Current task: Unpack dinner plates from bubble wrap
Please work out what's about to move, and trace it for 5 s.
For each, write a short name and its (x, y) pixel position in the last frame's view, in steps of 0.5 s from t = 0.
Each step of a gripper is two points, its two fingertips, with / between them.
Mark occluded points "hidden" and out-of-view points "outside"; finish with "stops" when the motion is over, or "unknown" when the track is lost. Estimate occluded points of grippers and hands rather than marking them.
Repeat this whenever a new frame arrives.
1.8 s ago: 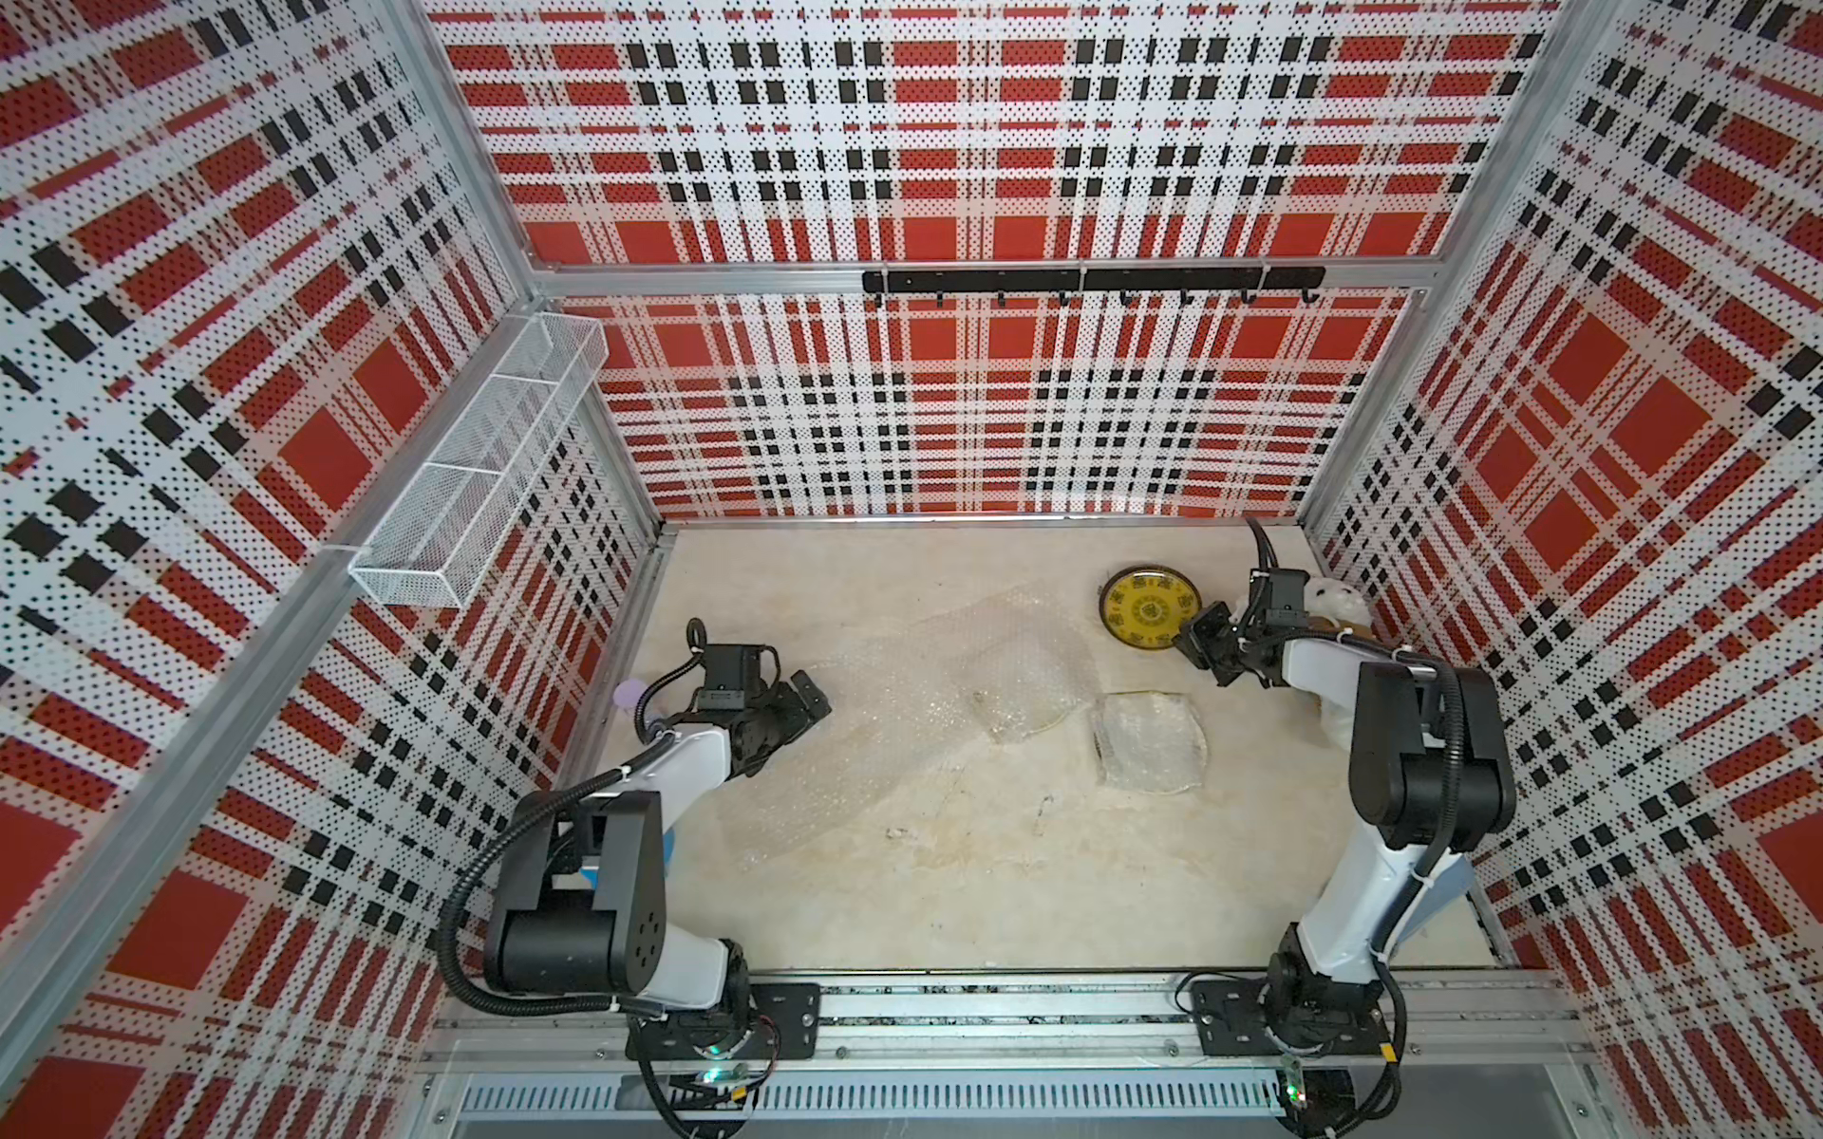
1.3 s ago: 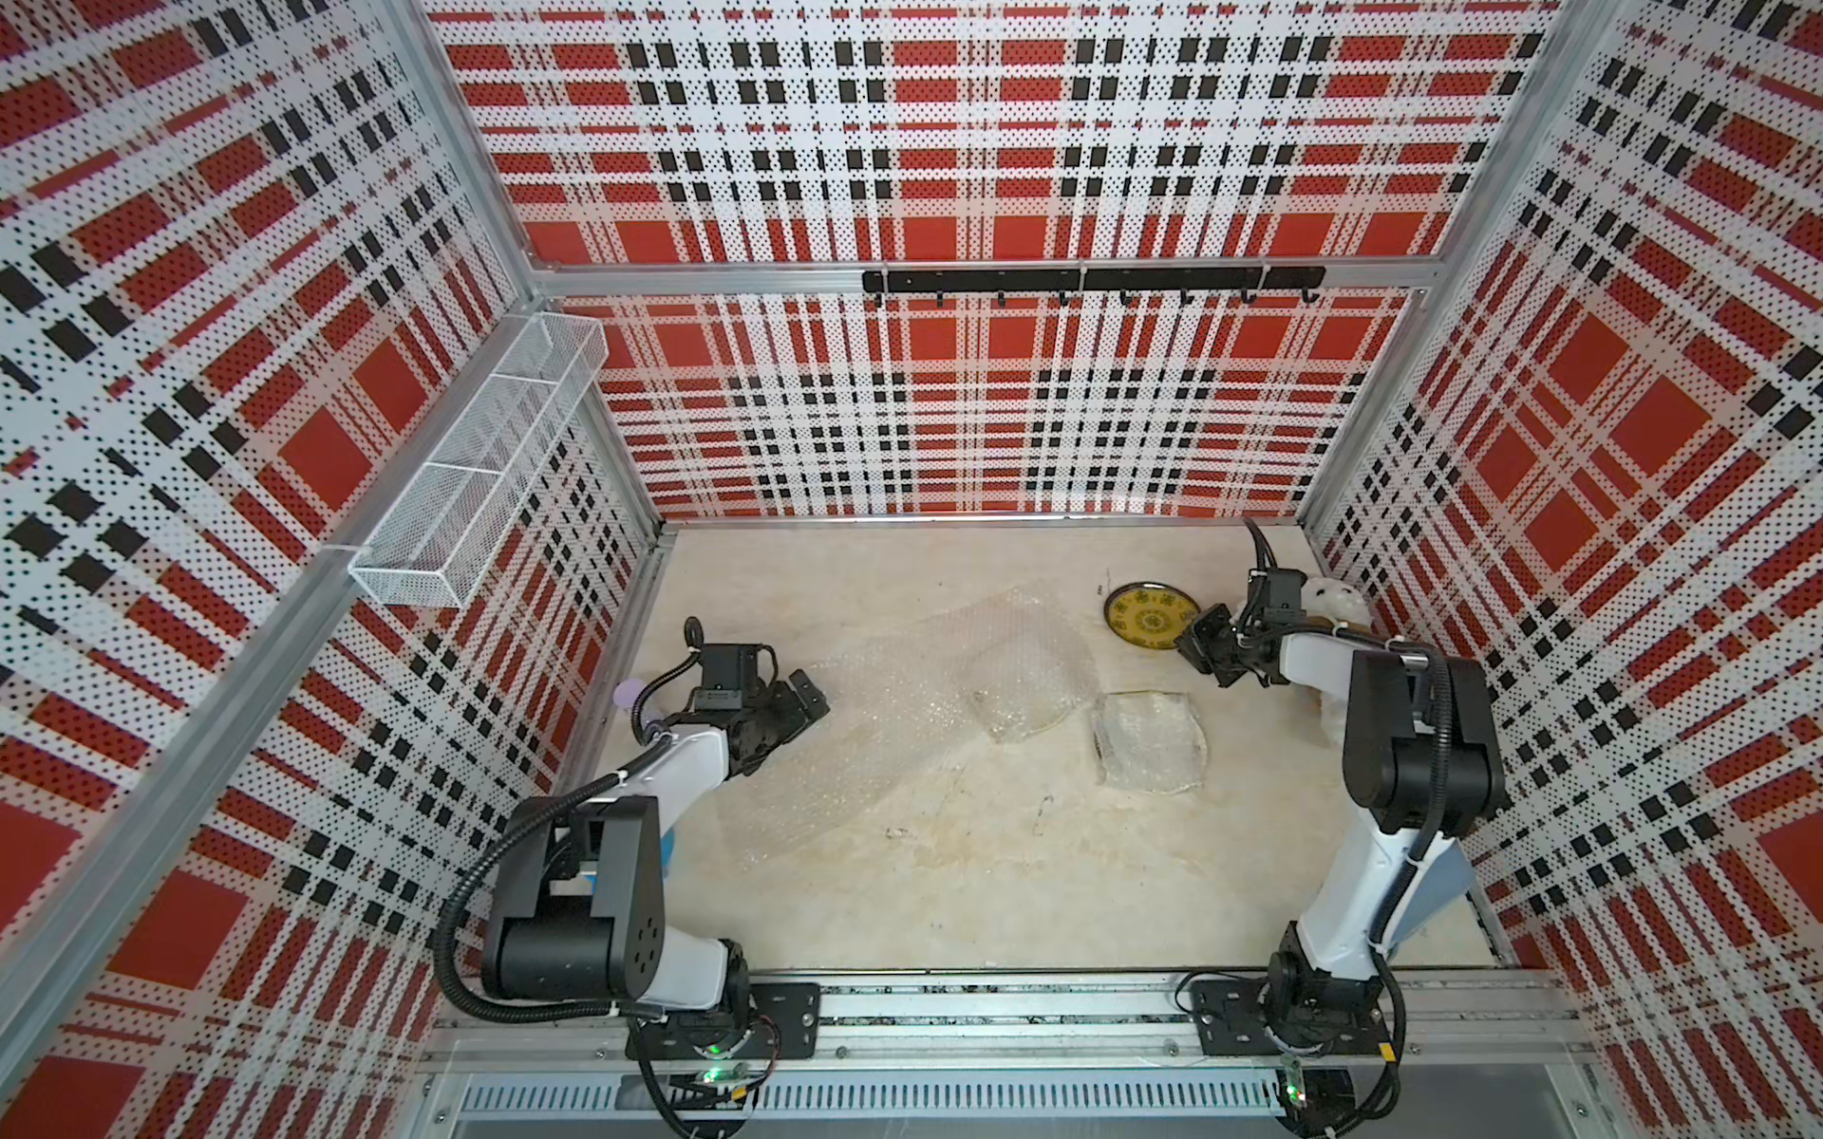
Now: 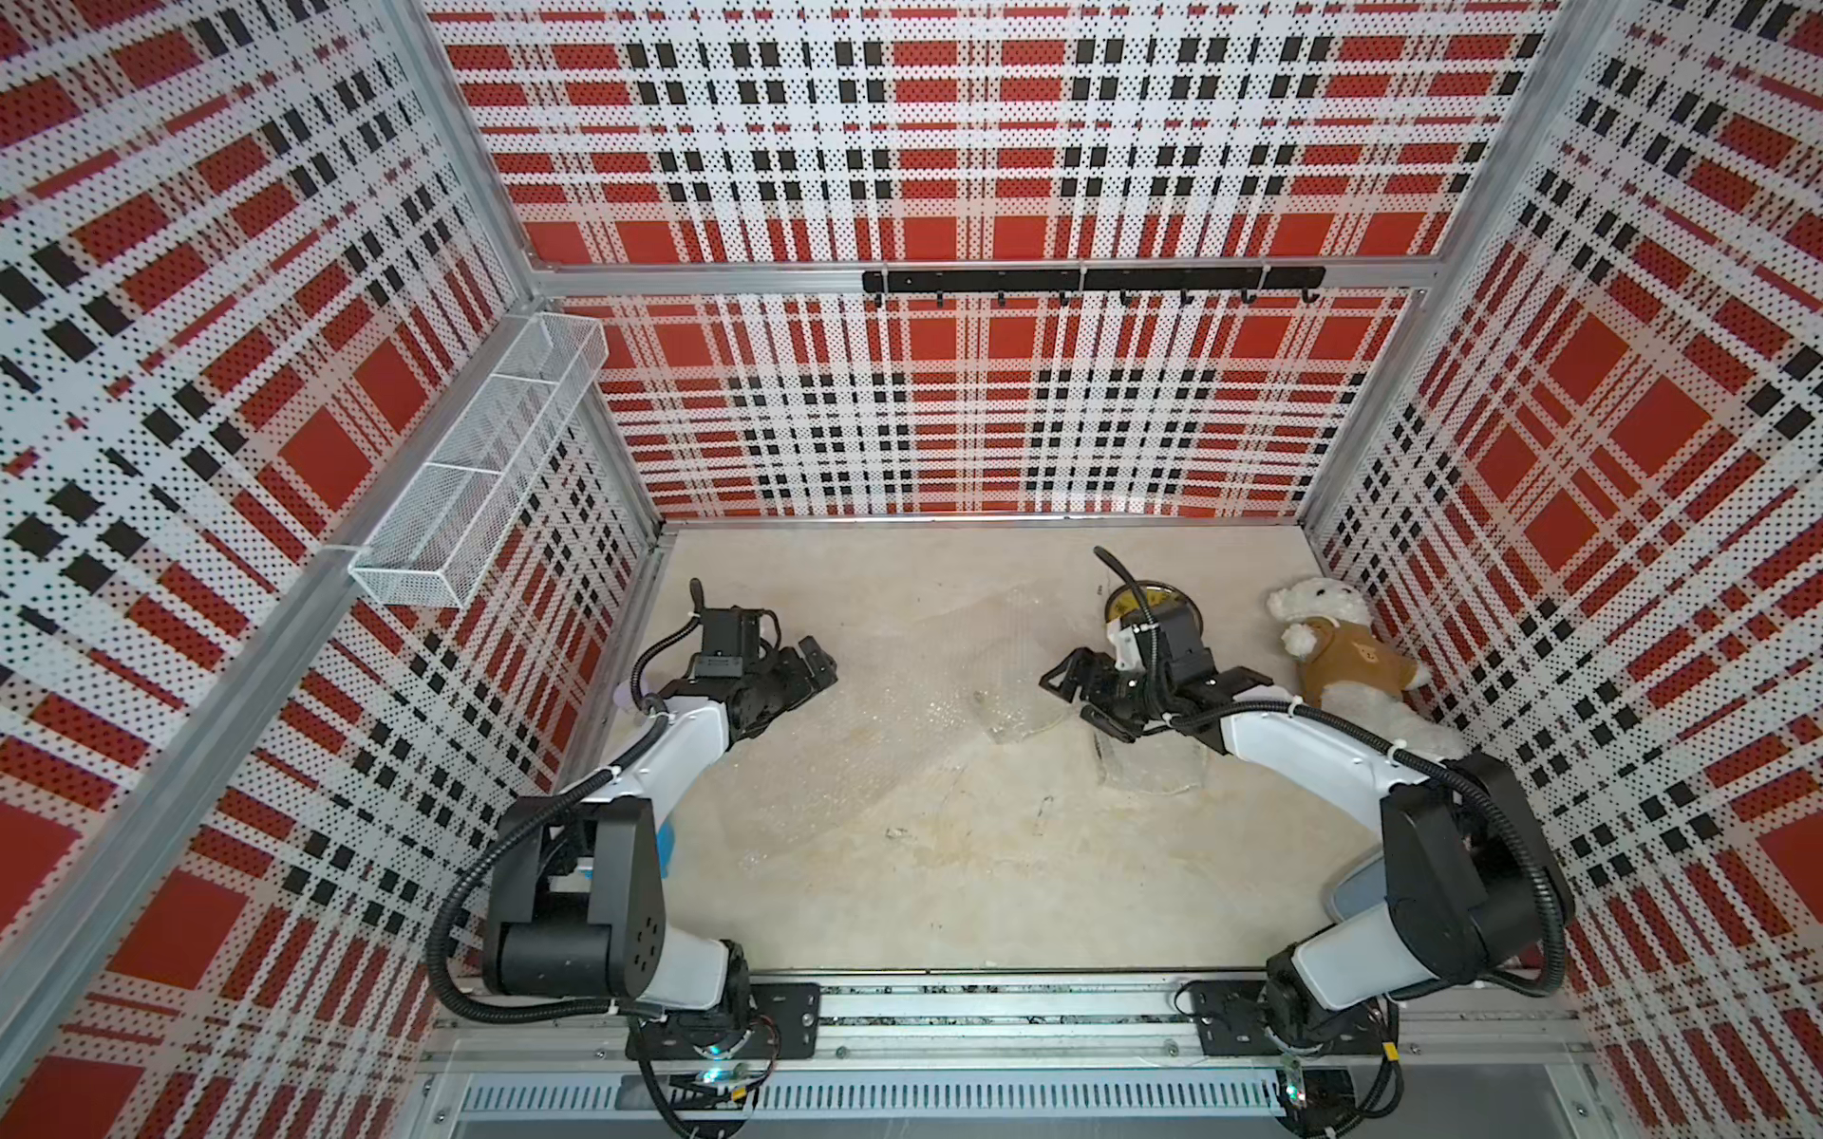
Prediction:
clear bubble wrap sheet: (894, 718) (894, 714) (891, 703) (880, 689) (867, 690) (860, 696) (854, 699) (848, 704) stops
robot's left gripper: (781, 702)/(834, 665) (789, 712)/(843, 676) (788, 728)/(842, 692) (781, 755)/(835, 716) (776, 761)/(831, 721) (772, 756)/(826, 716) (772, 754)/(826, 716) (767, 767)/(822, 729) (768, 753)/(826, 715) (813, 714)/(872, 683) (907, 703)/(965, 682)
robot's right gripper: (1042, 682)/(1081, 711) (1010, 685)/(1040, 710) (1003, 620)/(1005, 622) (994, 602)/(996, 603) (980, 620)/(984, 622) (984, 627)/(1009, 637) (1010, 635)/(1050, 645) (1027, 664)/(1074, 671) (1025, 700)/(1072, 702) (1016, 708)/(1065, 707) (1029, 679)/(1071, 681)

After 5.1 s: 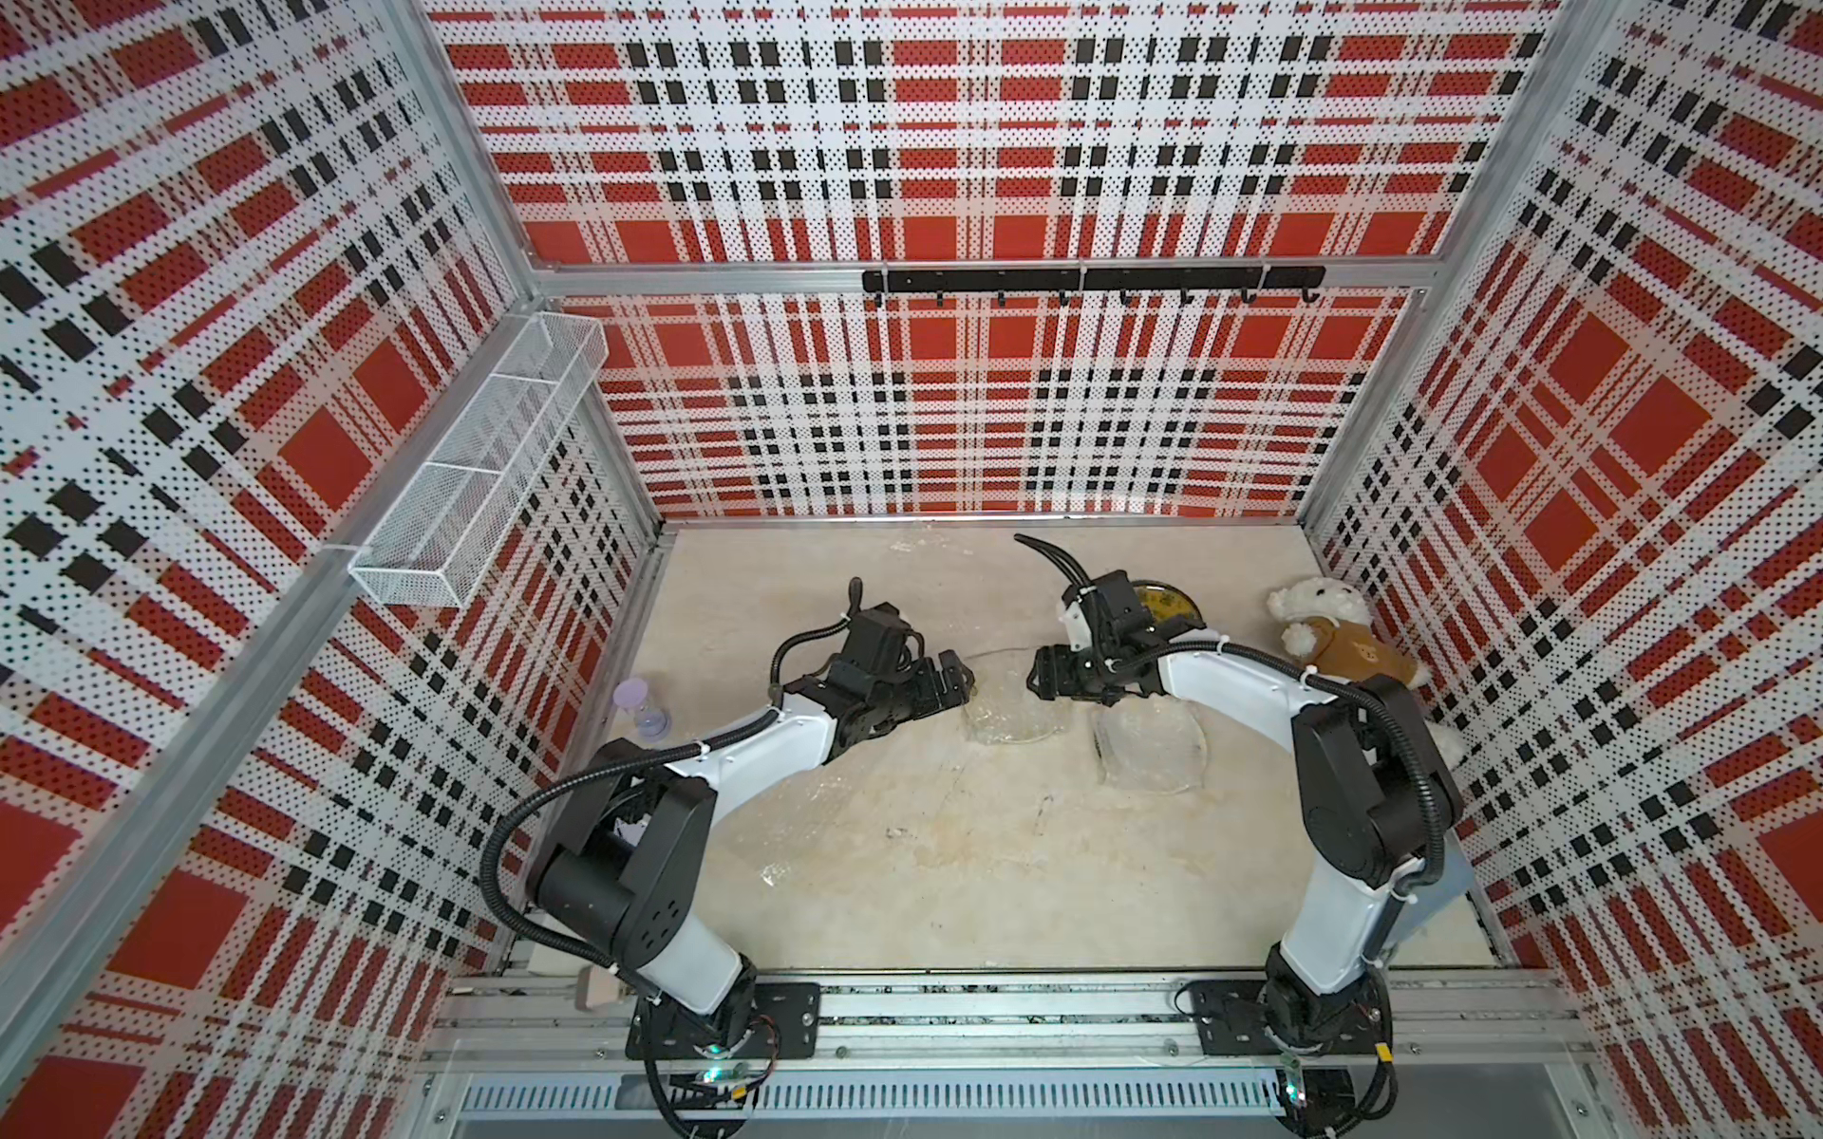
robot's left gripper: (913, 698)/(970, 677) (934, 690)/(988, 668) (942, 686)/(995, 663) (948, 688)/(1001, 666) (959, 696)/(1012, 674) (977, 709)/(1026, 685) stops
robot's right gripper: (1028, 683)/(1069, 685) (1020, 690)/(1054, 694) (1018, 709)/(1042, 713) (1026, 709)/(1031, 711) (1028, 725)/(1032, 727) (1029, 735)/(1037, 739) (1013, 730)/(1026, 736) (1011, 731)/(1012, 731) (1014, 725)/(1015, 726) stops

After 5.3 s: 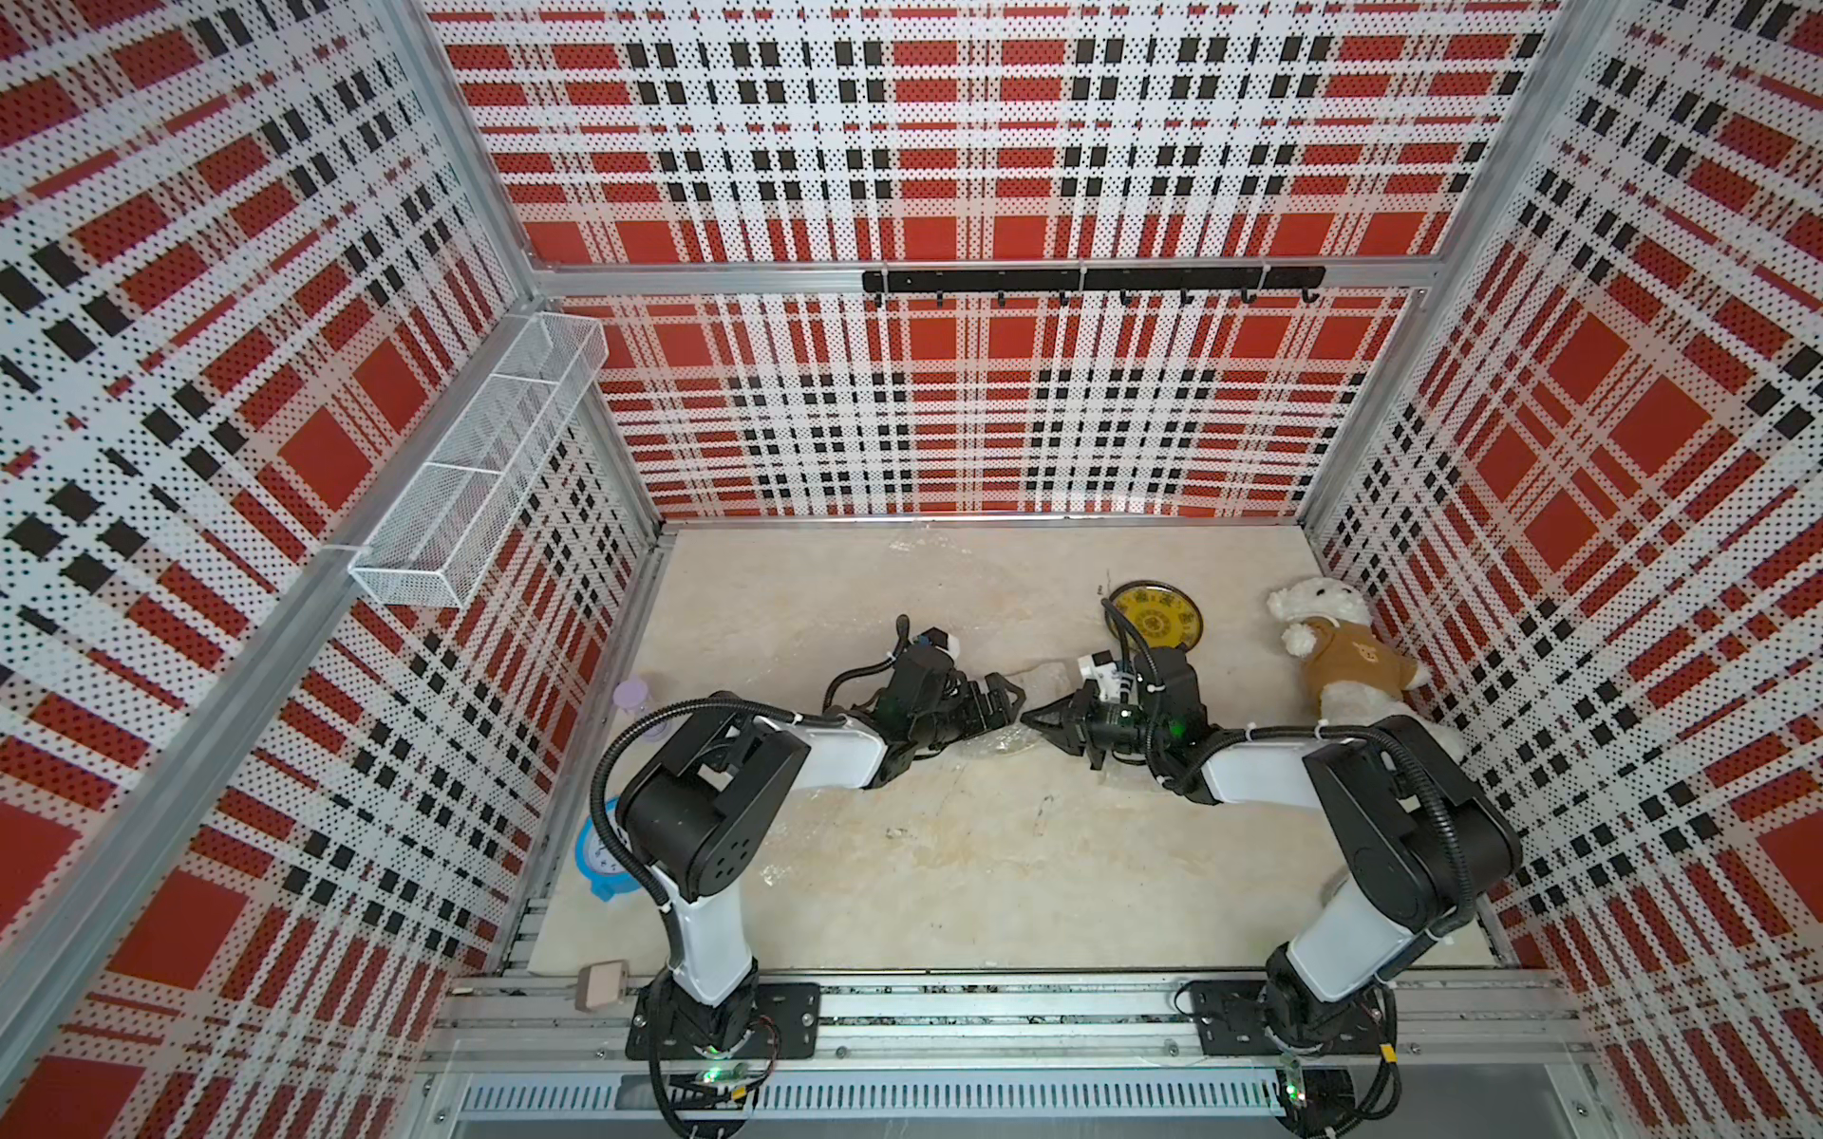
robot's left gripper: (969, 714)/(1020, 695) (948, 718)/(1002, 699) (923, 701)/(980, 681) (911, 744)/(973, 729) (916, 745)/(972, 724) (909, 769)/(959, 751) (933, 792)/(971, 785) (963, 785)/(1004, 772) (964, 780)/(1002, 764) (962, 766)/(986, 754) (963, 753)/(967, 751)
robot's right gripper: (1023, 717)/(1024, 718) (1031, 725)/(1031, 726) (1019, 737)/(1025, 746) (1003, 740)/(1028, 755) (1004, 757)/(1031, 766) (1008, 753)/(1009, 753) (1004, 747)/(1005, 748) (1000, 742)/(1001, 743) (993, 736)/(994, 737) (979, 732)/(980, 733) (970, 730)/(971, 731)

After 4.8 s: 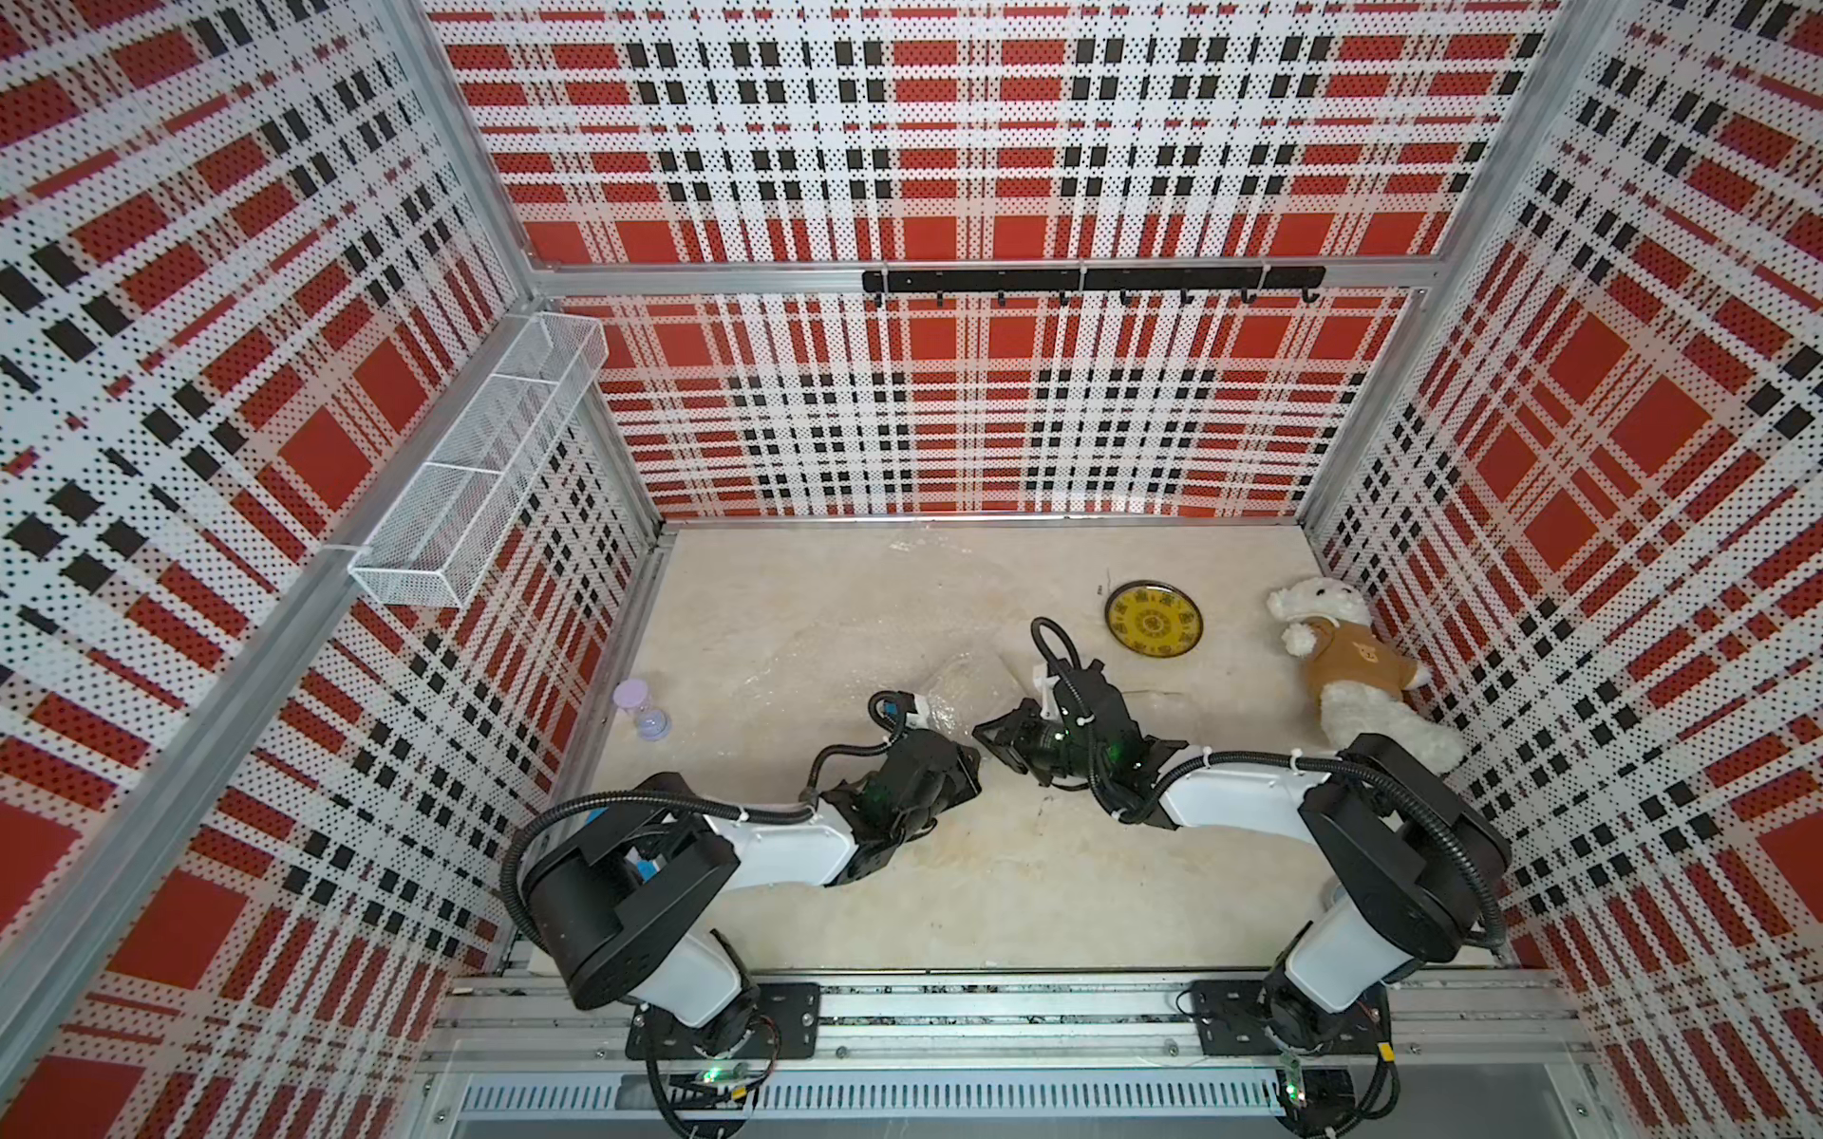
robot's left gripper: (964, 757)/(974, 752) (961, 757)/(964, 755) (956, 766)/(959, 764) (958, 766)/(962, 764) (963, 768)/(967, 764) (961, 765)/(978, 748) (920, 729)/(965, 698) (905, 717)/(954, 690) (919, 710)/(970, 686) (981, 667)/(1041, 663) (1004, 671)/(1057, 680)
robot's right gripper: (973, 732)/(974, 733) (973, 726)/(974, 727) (997, 690)/(998, 691) (1014, 685)/(1026, 704) (1069, 672)/(1097, 696) (1101, 645)/(1141, 664) (1050, 665)/(1095, 673) (1026, 683)/(1069, 692) (1069, 709)/(1110, 722) (1087, 720)/(1128, 733) (1096, 715)/(1135, 732)

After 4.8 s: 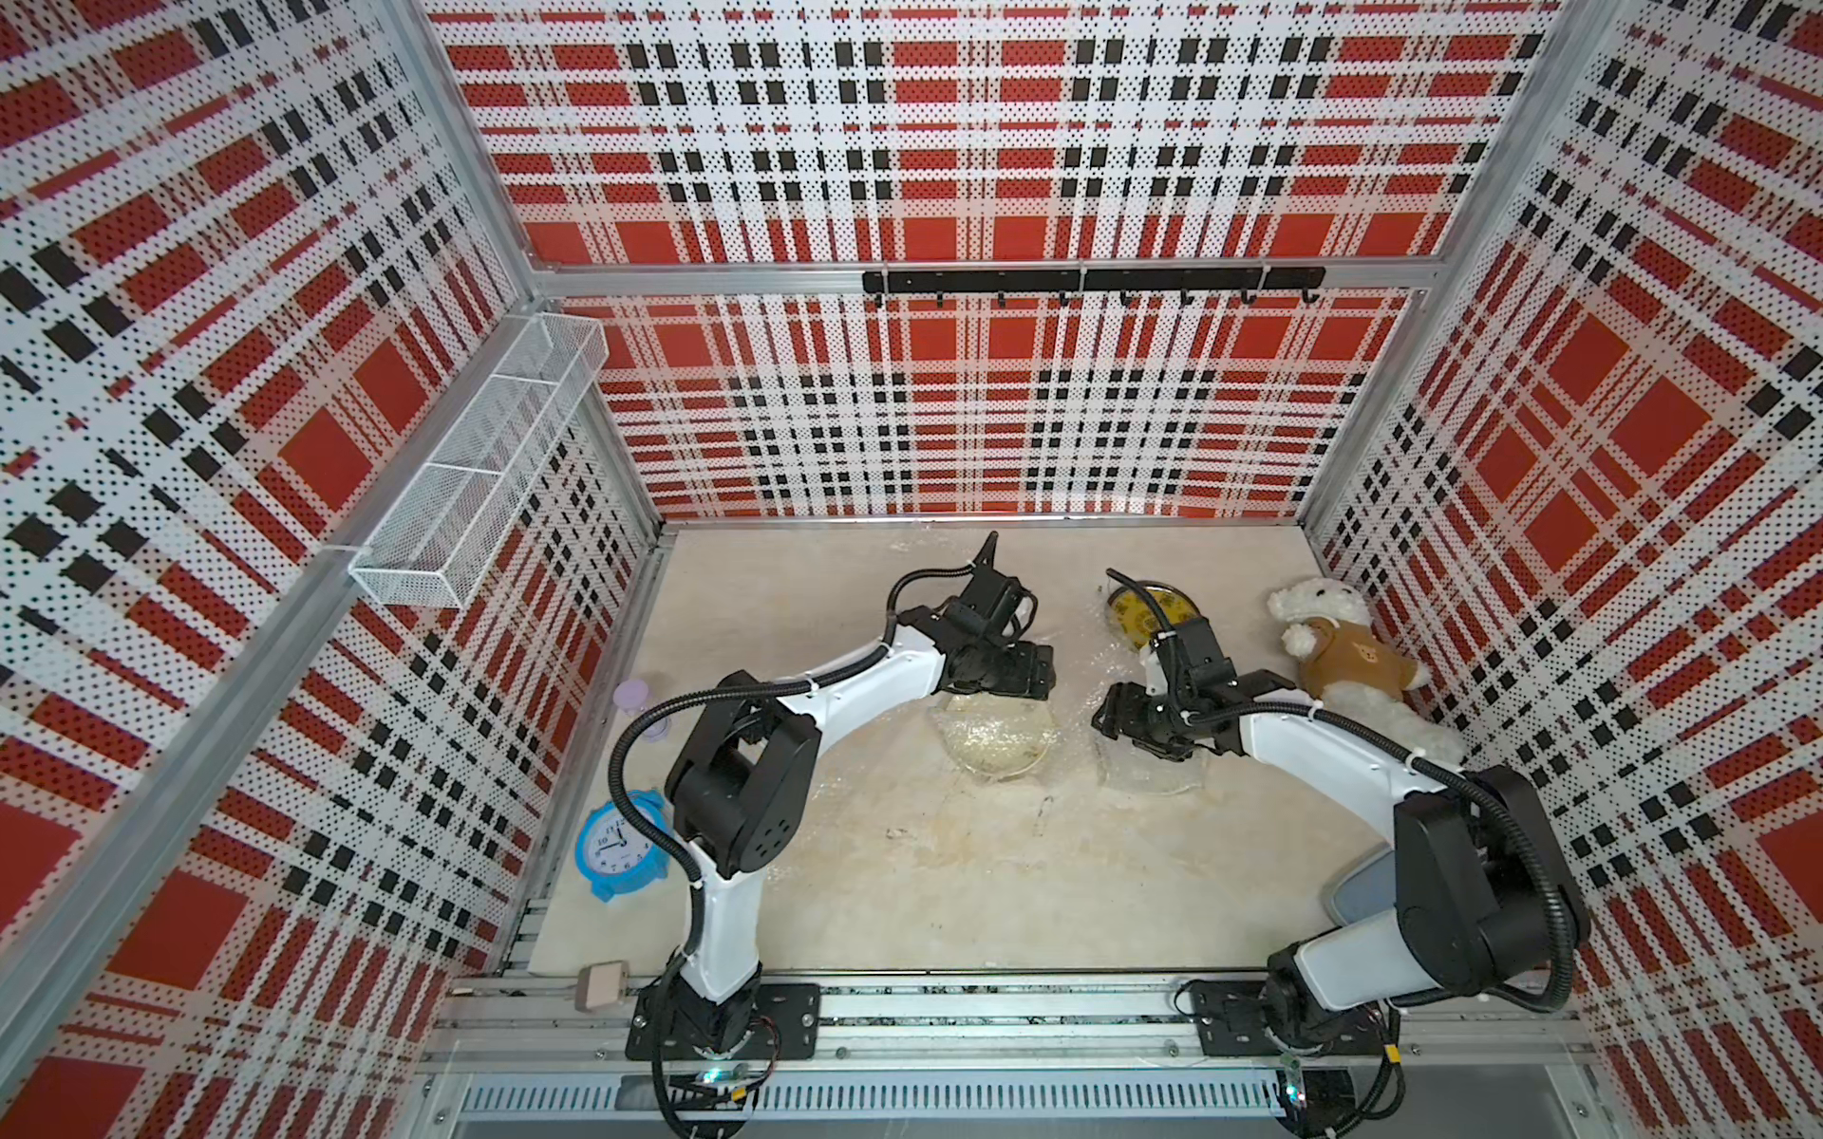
clear bubble wrap sheet: (1017, 718) (1017, 718) (1015, 718) (1007, 718) (994, 719) (973, 725) stops
robot's left gripper: (1000, 676)/(1055, 682) (1006, 669)/(1049, 678) (1032, 674)/(1035, 674) (989, 665)/(992, 665) (907, 697)/(909, 697) (812, 768)/(868, 753) (804, 733)/(880, 715) (866, 740)/(941, 770) (888, 743)/(940, 787) (906, 767)/(910, 771) (893, 724)/(896, 724)
robot's right gripper: (1093, 721)/(1133, 736) (1108, 701)/(1147, 718) (1112, 694)/(1151, 712) (1102, 694)/(1139, 712) (1074, 681)/(1110, 697) (1037, 677)/(1074, 690) (1014, 693)/(1051, 704) (1033, 693)/(1069, 706) (1058, 681)/(1094, 695) stops

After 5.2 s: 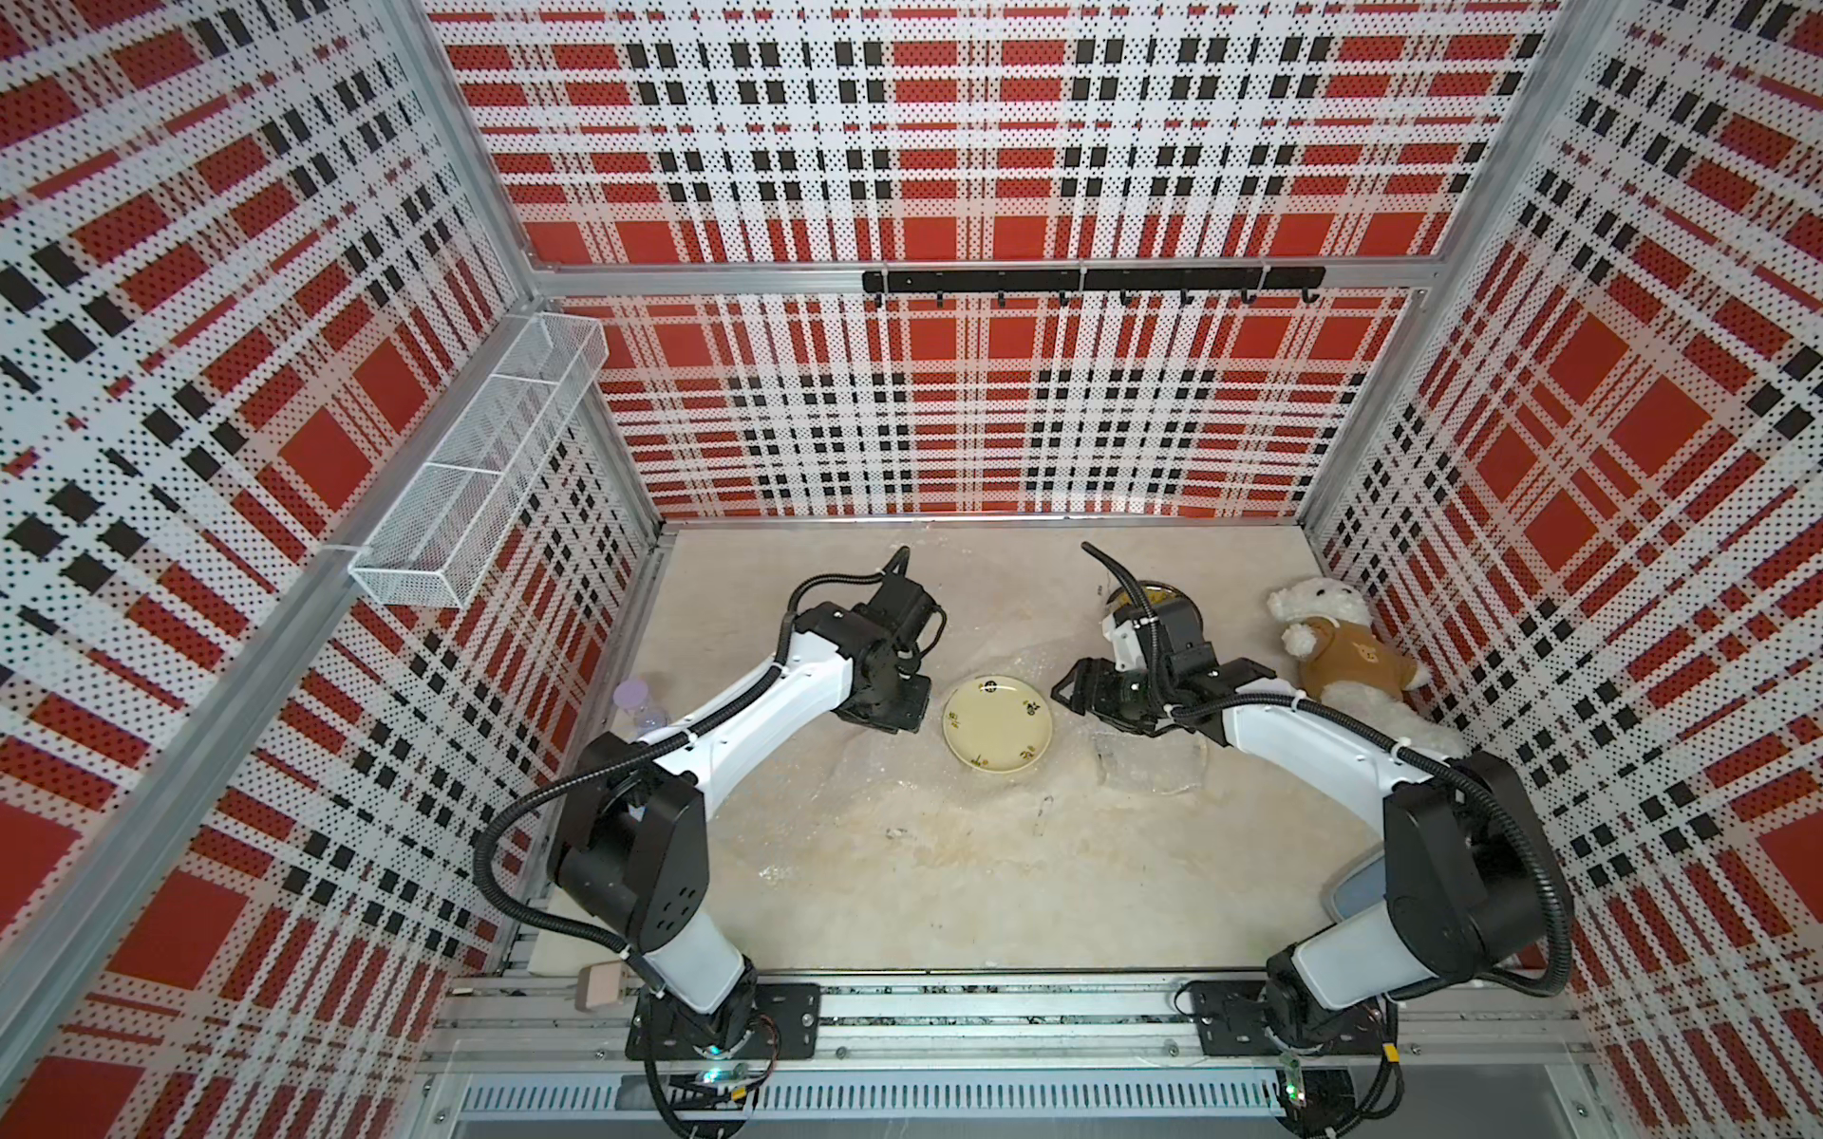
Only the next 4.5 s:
robot's left gripper: (894, 717)/(897, 718) (875, 704)/(879, 704) (837, 689)/(840, 688) (813, 688)/(822, 685) (745, 682)/(793, 667) (824, 657)/(898, 652) (874, 693)/(941, 685) (887, 692)/(952, 684) (892, 704)/(955, 697) (860, 679)/(919, 665)
robot's right gripper: (1051, 694)/(1087, 707) (1017, 714)/(1054, 723) (1038, 760)/(1077, 768) (1042, 756)/(1081, 763) (1047, 749)/(1086, 756) (1018, 700)/(1064, 715) (1003, 704)/(1055, 722) (1004, 705)/(1056, 721) (1016, 737)/(1069, 753) (1020, 738)/(1073, 753)

